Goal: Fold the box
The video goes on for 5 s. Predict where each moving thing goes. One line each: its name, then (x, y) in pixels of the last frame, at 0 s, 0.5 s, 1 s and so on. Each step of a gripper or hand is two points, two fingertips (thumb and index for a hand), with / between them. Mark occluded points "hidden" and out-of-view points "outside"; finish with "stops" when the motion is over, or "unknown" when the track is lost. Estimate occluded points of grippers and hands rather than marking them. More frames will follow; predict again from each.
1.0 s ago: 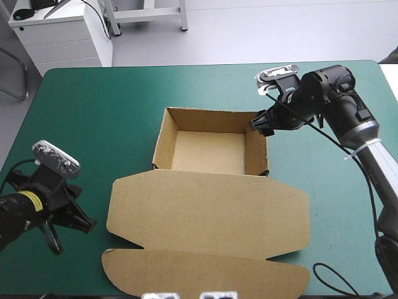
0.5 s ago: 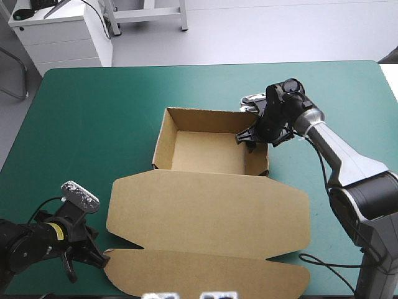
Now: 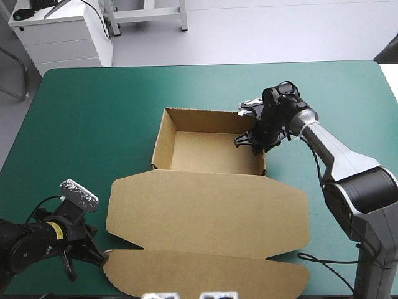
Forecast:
brown cardboard box with open lid: (208, 207) (245, 183) (315, 156) (315, 156) (321, 157) stops
left gripper: (86, 234)/(99, 254) (85, 232)/(98, 253) (85, 231)/(98, 252) (85, 230)/(98, 251) (85, 232)/(98, 252) (87, 227)/(101, 248) (88, 225)/(102, 246) (90, 221)/(103, 242) (88, 229)/(101, 254) (85, 242)/(98, 271) (87, 247)/(99, 277)
right gripper: (256, 155)/(261, 153) (288, 124)/(294, 123) (386, 131)/(391, 130) (386, 132)/(391, 131) (396, 121)/(397, 125) outside (377, 67)/(387, 69) (296, 110)/(307, 107) (290, 178)/(299, 164) (311, 249)/(318, 223) (319, 275)/(325, 244)
human hand: outside outside (332, 6)/(321, 10) (202, 29)/(195, 33) (55, 32)/(52, 59) outside outside (22, 17)/(29, 11) (23, 17)/(29, 11) (24, 17)/(29, 12) outside

